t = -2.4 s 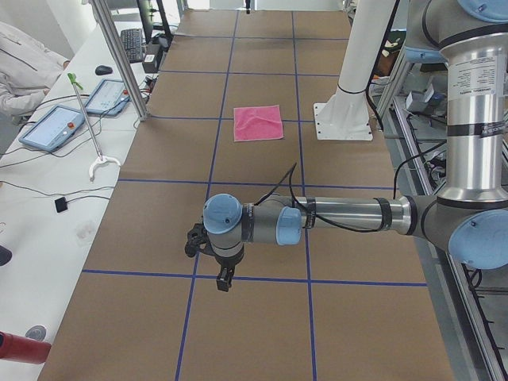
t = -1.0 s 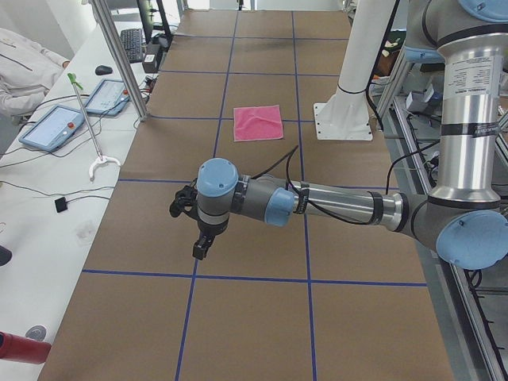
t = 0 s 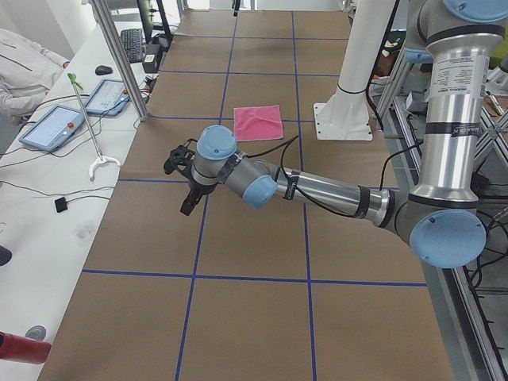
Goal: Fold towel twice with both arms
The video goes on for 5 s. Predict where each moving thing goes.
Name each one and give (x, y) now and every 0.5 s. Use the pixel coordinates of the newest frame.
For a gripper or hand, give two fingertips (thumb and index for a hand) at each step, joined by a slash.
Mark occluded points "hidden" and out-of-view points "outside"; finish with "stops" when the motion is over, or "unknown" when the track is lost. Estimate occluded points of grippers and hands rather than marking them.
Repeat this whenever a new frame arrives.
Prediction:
robot's left gripper: (188, 210)/(203, 189) (209, 179)/(218, 158) (241, 150)/(241, 129) (260, 139)/(257, 120) (277, 137)/(272, 119) (285, 135)/(279, 121) (284, 137)/(279, 125) (283, 139)/(278, 128) (283, 140)/(278, 130) (281, 137)/(279, 132) (280, 136)/(279, 133)
robot's right gripper: (236, 17)/(235, 10) (235, 30)/(236, 25) (241, 37)/(245, 34) (249, 51)/(256, 50) (256, 64)/(264, 64) (258, 68)/(266, 69) stops

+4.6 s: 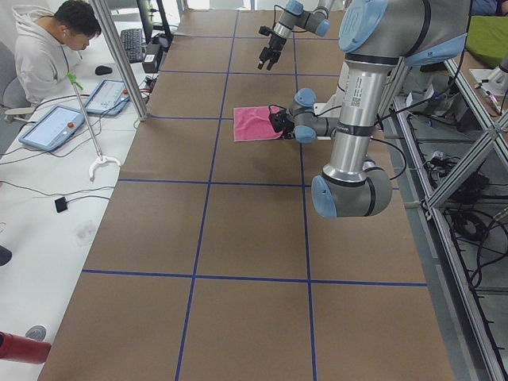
person's left hand: outside outside outside outside outside outside outside outside outside (93, 53)/(96, 49) (139, 56)/(145, 52)
robot's right gripper: (260, 70)/(268, 70) (260, 71)/(268, 71) (261, 82)/(268, 82) (263, 96)/(271, 95) (273, 103)/(280, 101) (277, 105)/(283, 103) (277, 106)/(282, 104) (276, 107)/(280, 105) stops

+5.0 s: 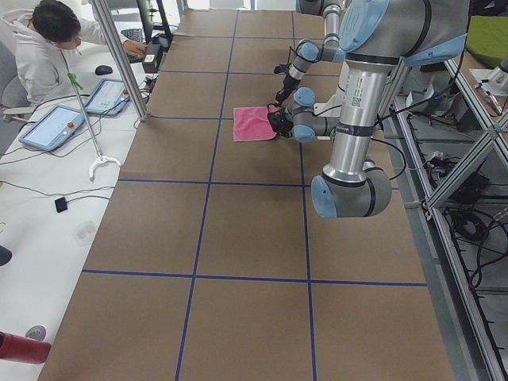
pink and grey towel: (257, 123) (256, 123) (256, 122) (259, 119) (257, 118) (255, 118) (252, 118) (250, 118) stops
person's left hand: (139, 56)/(145, 52) (139, 56)/(145, 52) (139, 56)/(145, 53) (140, 56)/(146, 53) (140, 56)/(146, 52) (139, 53)/(146, 50) (139, 51)/(145, 48) (136, 49)/(142, 47) (121, 47)/(126, 45) (106, 45)/(110, 43) (104, 45)/(108, 43)
robot's left gripper: (278, 133)/(278, 133) (278, 133)/(278, 133) (278, 129)/(278, 129) (279, 125)/(279, 125) (274, 124)/(274, 124) (268, 122)/(268, 122) (258, 121)/(258, 121) (252, 124)/(252, 124) (248, 126)/(248, 126) (244, 128)/(244, 128) (242, 131)/(242, 130)
robot's right gripper: (276, 107)/(278, 106) (276, 106)/(276, 106) (273, 102)/(273, 102) (278, 95)/(278, 94) (277, 95)/(277, 95) (267, 93)/(267, 93) (257, 90)/(257, 90) (251, 92)/(251, 92) (250, 93)/(250, 93) (247, 94)/(247, 94) (245, 96)/(245, 96)

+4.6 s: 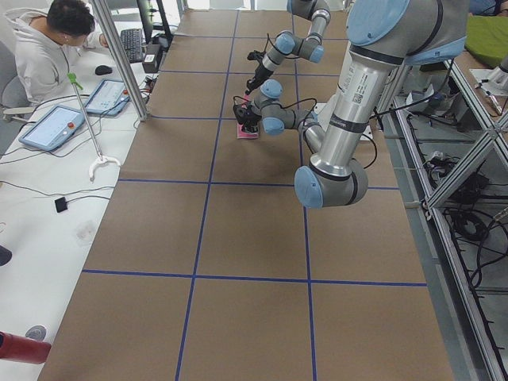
person's left hand: (104, 44)/(108, 43) (104, 45)/(108, 43) (104, 45)/(108, 44) (109, 46)/(113, 44) (117, 47)/(121, 46) (124, 48)/(128, 47) (106, 48)/(111, 47) (84, 47)/(89, 48) (73, 50)/(78, 51) (71, 52)/(75, 53) outside
robot's left gripper: (243, 129)/(243, 129) (242, 131)/(242, 131) (243, 135)/(240, 125) (245, 135)/(240, 119) (245, 130)/(241, 113) (248, 137)/(245, 120) (253, 141)/(248, 125) (254, 139)/(250, 129) stops
robot's right gripper: (247, 94)/(247, 94) (245, 96)/(245, 96) (239, 95)/(242, 94) (232, 89)/(241, 85) (226, 79)/(234, 74) (220, 64)/(226, 58) (221, 53)/(224, 46) stops

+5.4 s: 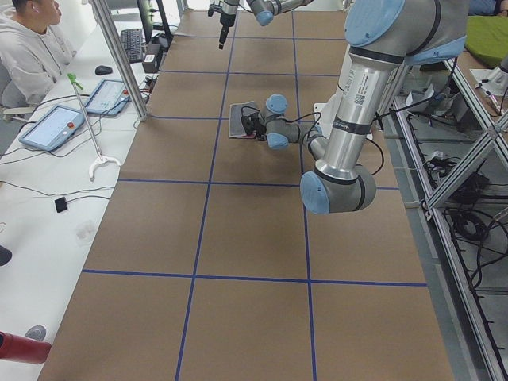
robot's left gripper: (255, 138)/(253, 131) (255, 137)/(253, 132) (254, 134)/(254, 134) (253, 137)/(253, 137) (252, 143)/(252, 143) (251, 132)/(250, 132) (249, 117)/(249, 116) (251, 109)/(251, 109) (252, 109)/(252, 108) (254, 109)/(254, 109) (256, 112)/(255, 104)

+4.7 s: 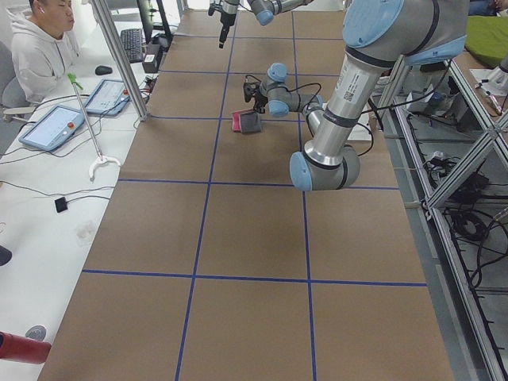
robot's left gripper: (255, 109)/(255, 109) (256, 113)/(255, 100) (249, 116)/(249, 99) (233, 138)/(238, 124) (207, 180)/(219, 165) (207, 248)/(218, 225) (214, 273)/(222, 245) (229, 282)/(234, 252) (235, 283)/(240, 253) stops
robot's right gripper: (222, 49)/(225, 41) (222, 49)/(225, 41) (220, 45)/(223, 37) (225, 29)/(225, 21) (237, 13)/(237, 5) (250, 6)/outside (248, 2)/outside stops

